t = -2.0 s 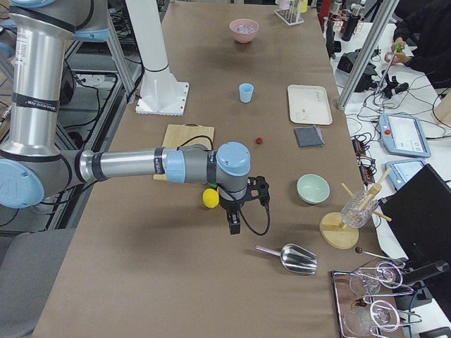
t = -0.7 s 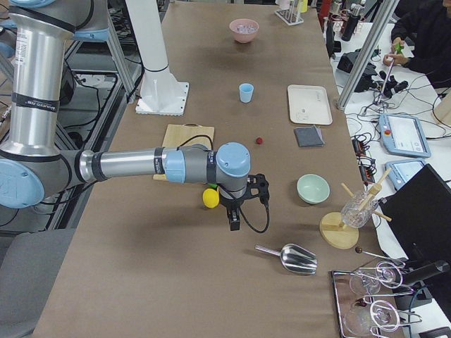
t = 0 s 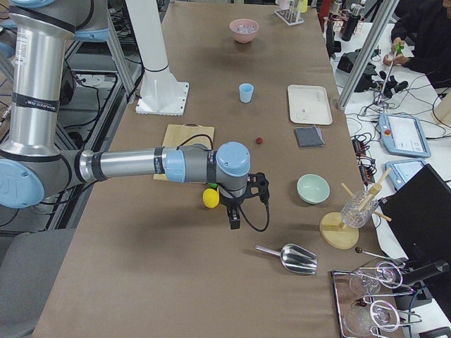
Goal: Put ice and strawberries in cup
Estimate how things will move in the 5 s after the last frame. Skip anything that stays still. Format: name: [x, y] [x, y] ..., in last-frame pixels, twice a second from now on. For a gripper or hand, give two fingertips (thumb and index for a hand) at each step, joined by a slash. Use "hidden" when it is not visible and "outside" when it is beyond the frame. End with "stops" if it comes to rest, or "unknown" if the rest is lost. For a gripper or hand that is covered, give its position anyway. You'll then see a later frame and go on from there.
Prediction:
robot's left gripper: outside [252, 0]/[252, 7] [247, 12]/[247, 17] [246, 17]/[245, 22] [244, 20]/[244, 24] [244, 22]/[243, 26] [243, 24]/[243, 28] stops

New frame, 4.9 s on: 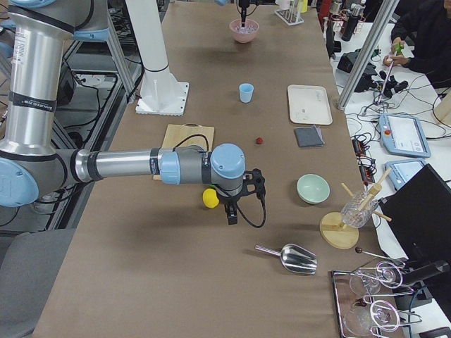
clear ice cube: [242, 30] [249, 33] [255, 37] [255, 50] [251, 66] hidden hidden hidden hidden hidden hidden
robot's left gripper: [242, 27]/[242, 28] [245, 22]/[245, 23] [255, 31]/[256, 32] [257, 49]/[258, 50] [250, 68]/[251, 70] [246, 80]/[247, 82] [247, 76]/[249, 81] [259, 52]/[258, 59] [263, 33]/[258, 40] [255, 23]/[250, 29] [244, 22]/[240, 28]
robot's right gripper: [227, 195]/[232, 219] [227, 194]/[231, 218] [228, 192]/[233, 216] [246, 173]/[252, 196] [254, 157]/[260, 178] [254, 153]/[260, 173] [253, 153]/[259, 173] [251, 152]/[258, 172] [251, 150]/[258, 170] stops

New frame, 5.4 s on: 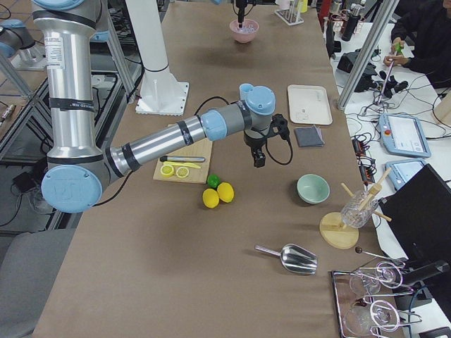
clear ice cube: [238, 30] [238, 30] [238, 30] [238, 30] [238, 30] [238, 30] [238, 30] [238, 30] [236, 30] [244, 30] [251, 40]
robot's left gripper: [241, 23]/[240, 29] [239, 25]/[238, 30] [235, 26]/[234, 31] [234, 28]/[233, 33] [233, 29]/[232, 34] [232, 32]/[232, 36] [232, 33]/[232, 35] [232, 33]/[232, 34] [232, 31]/[232, 32] [242, 30]/[242, 31] [258, 33]/[258, 34]
robot's right gripper: [249, 145]/[257, 165] [250, 145]/[257, 164] [249, 144]/[257, 164] [247, 146]/[254, 166] [246, 147]/[253, 168] [246, 148]/[252, 169] [244, 147]/[250, 168] stops

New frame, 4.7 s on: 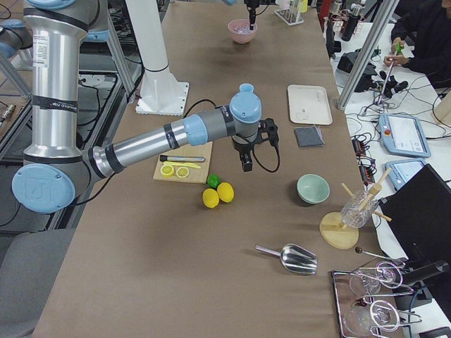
clear ice cube: [251, 30] [251, 47] [252, 63] hidden hidden hidden hidden hidden hidden hidden hidden
hand on the left: [399, 44]/[393, 51] [399, 44]/[393, 51] [399, 44]/[393, 51] [399, 44]/[393, 51] [399, 44]/[393, 51] [399, 44]/[393, 51] [399, 44]/[393, 51] [399, 44]/[393, 51] [398, 44]/[393, 51] [398, 44]/[393, 51] [412, 32]/[411, 36]
robot's left gripper: [250, 31]/[250, 32] [259, 40]/[259, 41] [250, 64]/[251, 66] [247, 81]/[248, 83] [247, 83]/[248, 87] [251, 67]/[251, 74] [259, 47]/[254, 55] [259, 28]/[251, 36] [253, 19]/[244, 27] [247, 20]/[239, 27] [245, 22]/[238, 29]
robot's right gripper: [240, 146]/[246, 168] [244, 143]/[250, 165] [250, 139]/[257, 159] [251, 137]/[258, 156] [251, 137]/[258, 157] [251, 136]/[258, 155] [250, 133]/[256, 152] [248, 131]/[255, 150] [246, 129]/[253, 148] [244, 127]/[251, 146] [242, 125]/[250, 144]

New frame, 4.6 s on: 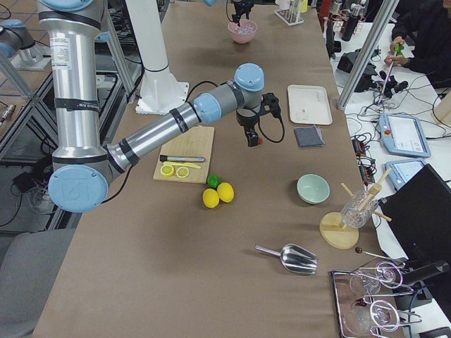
hand on the left: [398, 44]/[393, 51] [415, 29]/[415, 33] [432, 14]/[437, 15] [441, 7]/[448, 6] [442, 6]/[449, 5] [440, 5]/[449, 4] stops
robot's left gripper: [247, 21]/[239, 27] [245, 23]/[237, 29] [243, 24]/[236, 31] [240, 26]/[234, 32] [239, 26]/[233, 31] [237, 26]/[232, 30] [235, 27]/[233, 29] [236, 25]/[234, 27] [245, 23]/[243, 25] [255, 38]/[253, 40] [246, 63]/[245, 65]
robot's right gripper: [243, 127]/[251, 145] [242, 125]/[250, 144] [242, 125]/[250, 144] [242, 125]/[249, 144] [241, 124]/[249, 143] [241, 124]/[249, 143] [239, 120]/[246, 138] [239, 118]/[246, 137] [239, 119]/[246, 138] [240, 121]/[247, 140] [244, 126]/[251, 144]

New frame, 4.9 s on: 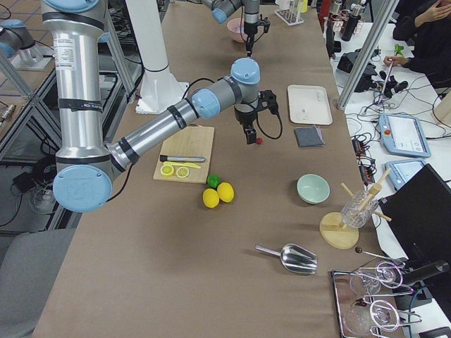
robot's left gripper: [249, 56]/[248, 58] [240, 73]/[239, 75] [242, 80]/[241, 83] [241, 84]/[241, 86] [245, 86]/[244, 89] [247, 83]/[245, 89] [255, 69]/[253, 76] [258, 54]/[255, 61] stops
robot's right gripper: [243, 125]/[250, 143] [244, 126]/[251, 144] [244, 125]/[251, 143] [244, 125]/[251, 143] [244, 126]/[251, 144] [244, 125]/[251, 143] [248, 119]/[254, 135] [254, 124]/[260, 139] [256, 129]/[261, 142] [259, 134]/[264, 146] [259, 137]/[264, 148]

